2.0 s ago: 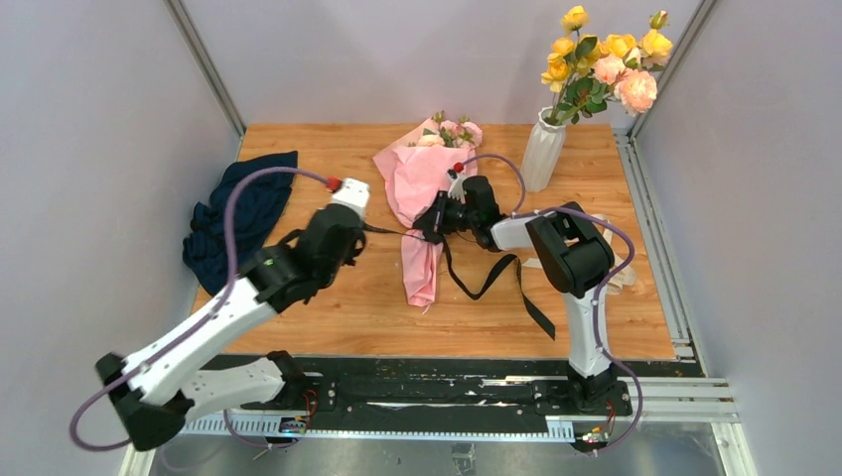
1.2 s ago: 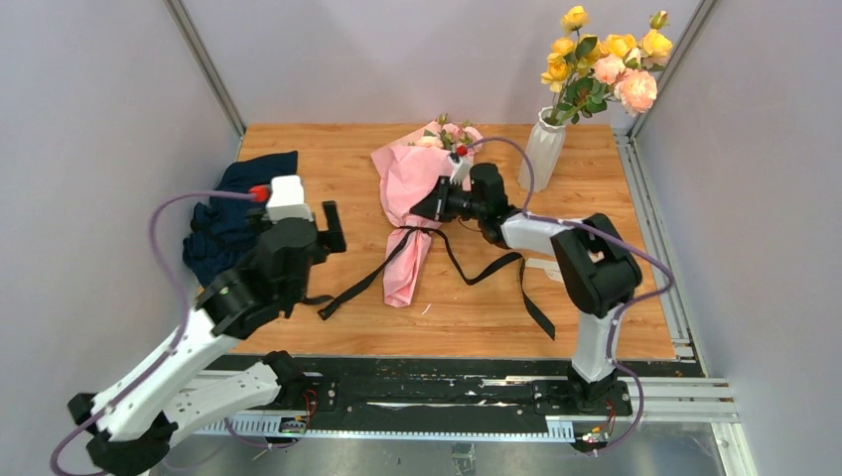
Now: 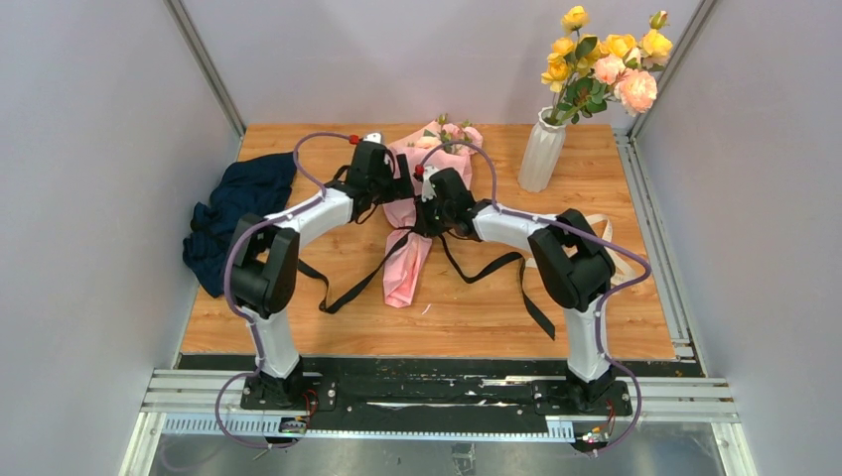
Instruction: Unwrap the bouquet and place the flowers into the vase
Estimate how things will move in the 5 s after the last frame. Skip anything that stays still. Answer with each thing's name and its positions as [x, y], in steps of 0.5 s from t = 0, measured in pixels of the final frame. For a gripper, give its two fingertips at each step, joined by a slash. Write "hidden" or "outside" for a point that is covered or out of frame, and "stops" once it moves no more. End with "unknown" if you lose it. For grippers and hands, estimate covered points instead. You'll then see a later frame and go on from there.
pink wrapping paper: [420, 201] [423, 203] [433, 211] [440, 219] stops
peach flower stem: [422, 176] [427, 179] [436, 186] [441, 193] stops
dusty pink flower stem: [445, 164] [450, 168] [462, 177] stops
robot's left gripper: [381, 195]/[413, 188] [391, 202]/[421, 196] stops
robot's right gripper: [414, 230]/[416, 230] [418, 231]/[418, 231] [425, 239]/[425, 239] [429, 255]/[437, 252] [428, 260]/[437, 256] [425, 229]/[434, 225] [429, 247]/[437, 243] [426, 251]/[433, 248] [416, 249]/[425, 245] [421, 253]/[421, 253] [418, 232]/[418, 232]

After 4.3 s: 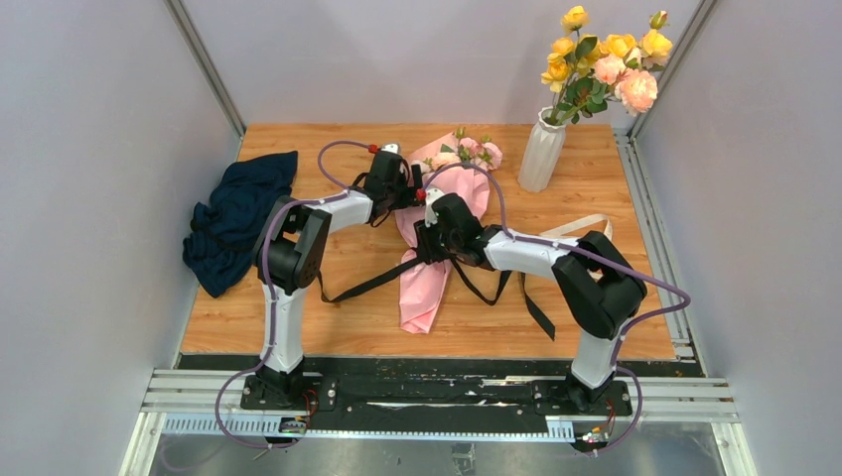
black ribbon: [437, 281] [437, 279] [453, 257] [509, 188] [512, 227] [505, 272] stops
robot's left gripper: [393, 202]/[424, 197] [393, 202]/[424, 197] [393, 202]/[424, 197] [389, 204]/[420, 199] [380, 197]/[414, 195] [387, 192]/[424, 193] [382, 207]/[420, 208] [382, 213]/[420, 214] stops
robot's right gripper: [417, 255]/[425, 250] [422, 250]/[422, 250] [424, 211]/[424, 211] [583, 87]/[583, 87] [568, 151]/[568, 151] [510, 248]/[520, 247] [500, 263]/[522, 260] [506, 276]/[511, 276] [508, 253]/[517, 253] [501, 272]/[524, 271] [515, 273]/[515, 273]

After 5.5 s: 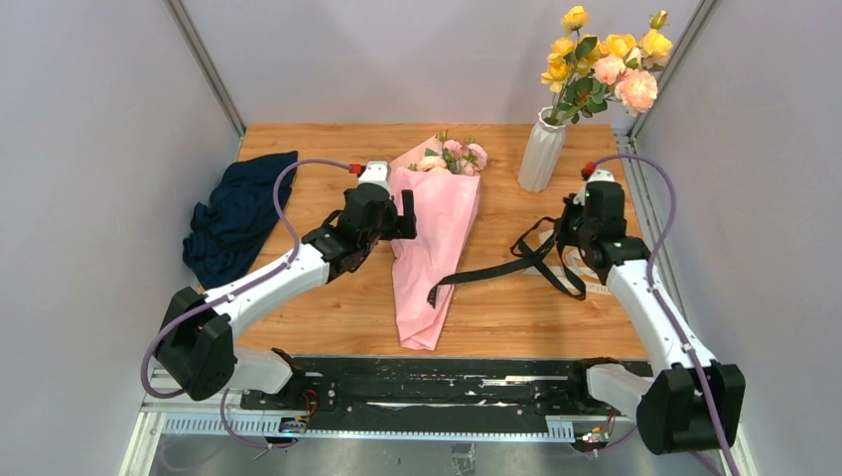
black ribbon: [529, 263] [549, 270] stops
pink wrapping paper: [430, 231] [430, 231] [430, 231] [430, 231] [427, 233] [425, 233] [423, 234] [417, 241] [391, 247] stops
robot's left gripper: [377, 216]/[415, 217] [381, 219]/[418, 221] [425, 238]/[464, 253] [419, 262]/[449, 279] [419, 268]/[421, 268] [376, 267]/[385, 269] [342, 278]/[354, 280] [336, 278]/[352, 280] [338, 276]/[362, 278] [324, 271]/[354, 270] [326, 274]/[358, 273]
robot's right gripper: [556, 226]/[556, 226] [548, 235]/[578, 242] [510, 245]/[539, 249] [540, 232]/[565, 242] [535, 237]/[559, 247] [497, 241]/[521, 246] [444, 239]/[467, 239] [380, 247]/[402, 242] [372, 261]/[393, 256] [380, 232]/[406, 222] [382, 260]/[408, 240]

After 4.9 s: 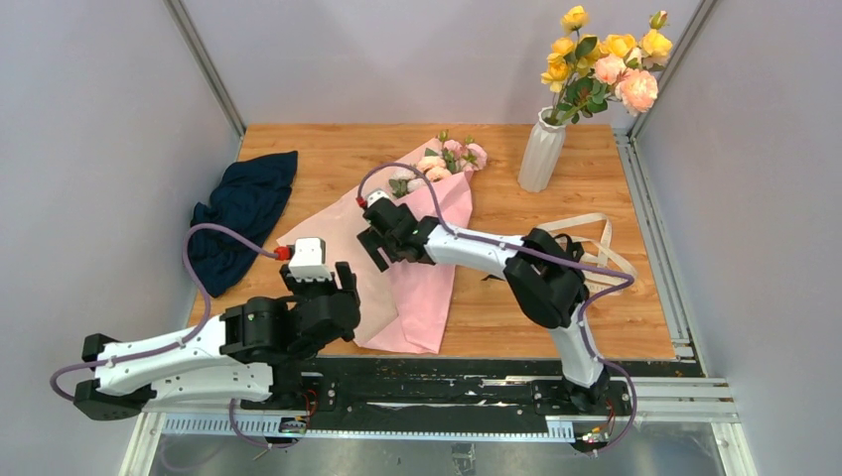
pink wrapping paper: [391, 249] [391, 249] [391, 249] [391, 249] [391, 249] [391, 249] [391, 249] [392, 249] [396, 248] [408, 247] [422, 249]
robot's left gripper: [323, 275]/[355, 274] [339, 276]/[371, 277] [331, 279]/[363, 280] [344, 264]/[372, 260] [368, 229]/[391, 224] [382, 242]/[402, 235] [370, 241]/[393, 235] [387, 247]/[392, 245] [429, 252]/[429, 252] [508, 289]/[508, 289] [514, 315]/[538, 332]
robot's right gripper: [382, 258]/[409, 239] [397, 263]/[413, 250] [400, 260]/[400, 260] [423, 252]/[443, 244] [450, 232]/[473, 226] [466, 229]/[489, 224] [464, 232]/[487, 228] [467, 234]/[489, 229] [481, 227]/[504, 223] [512, 218]/[535, 218] [522, 216]/[556, 219]

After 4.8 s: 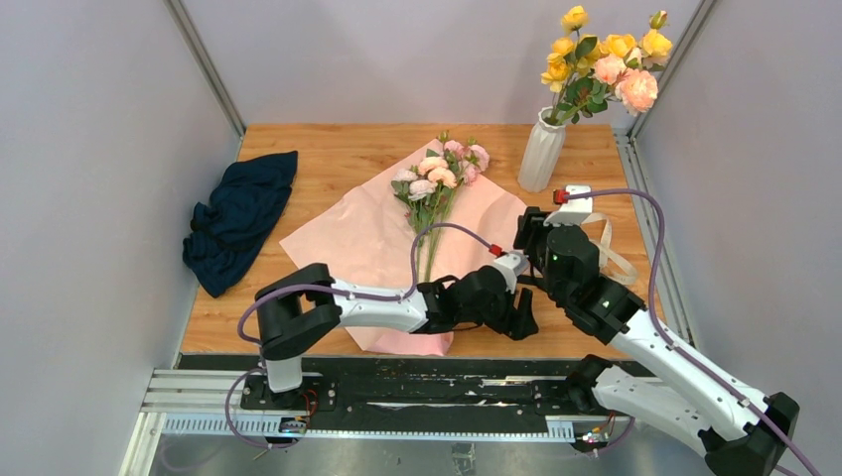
pale pink flower stem: [416, 218] [416, 218] [416, 218] [416, 218] [416, 218] [415, 216] [412, 210] [410, 204] stops
peach flower stem: [433, 200] [433, 200] [433, 200] [433, 200] [433, 200] [432, 198] [429, 193] [426, 187] stops
dusty pink flower stem: [453, 185] [453, 185] [453, 185] [453, 185] [453, 185] [451, 183] [448, 178] [444, 173] stops
robot's left gripper: [517, 316]/[538, 328] [502, 316]/[526, 340] [424, 321]/[451, 338] [425, 330]/[452, 345] [429, 326]/[457, 339] [423, 306]/[451, 316] [427, 279]/[454, 285] [425, 267]/[453, 274] [377, 263]/[408, 266] [362, 271]/[393, 272] [361, 276]/[396, 275]
robot's right gripper: [522, 216]/[546, 217] [514, 224]/[551, 228] [502, 278]/[536, 281] [485, 308]/[517, 308] [496, 312]/[496, 312] [488, 284]/[488, 284] [474, 257]/[474, 257] [473, 246]/[473, 246] [441, 284]/[441, 284] [428, 327]/[428, 327] [433, 272]/[445, 271]

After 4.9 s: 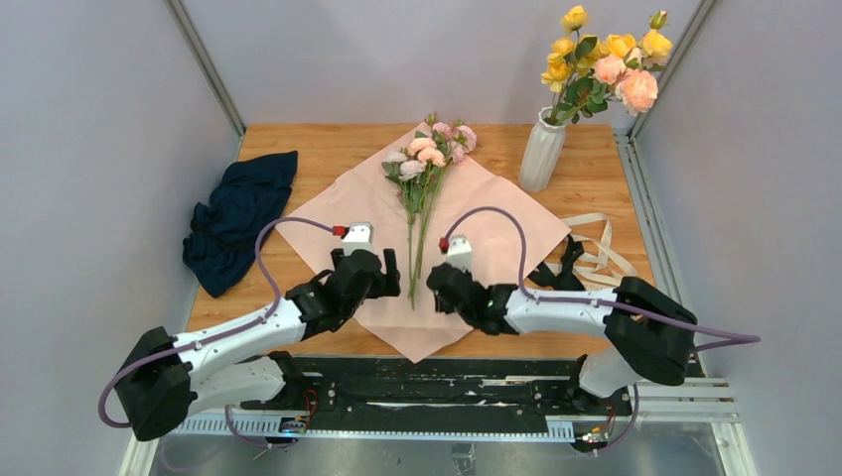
pale pink flower stem: [408, 200] [408, 200] [408, 200] [407, 200] [412, 204] [423, 163] [427, 156] [430, 150] [463, 159] [496, 149] [517, 92]
robot's left gripper: [364, 273]/[398, 273] [352, 278]/[389, 275] [343, 280]/[380, 276] [342, 281]/[379, 276] [357, 277]/[391, 275] [417, 251]/[439, 263] [441, 250]/[458, 263] [459, 260]/[460, 260] [444, 257]/[444, 257] [412, 239]/[438, 253] [400, 249]/[426, 263]
robot's right gripper: [435, 293]/[445, 291] [397, 229]/[407, 227] [405, 222]/[414, 220] [409, 225]/[411, 225] [423, 229]/[423, 229] [431, 201]/[431, 201] [432, 202]/[432, 202] [442, 209]/[442, 209] [454, 220]/[454, 220] [468, 211]/[468, 211] [492, 128]/[492, 128]

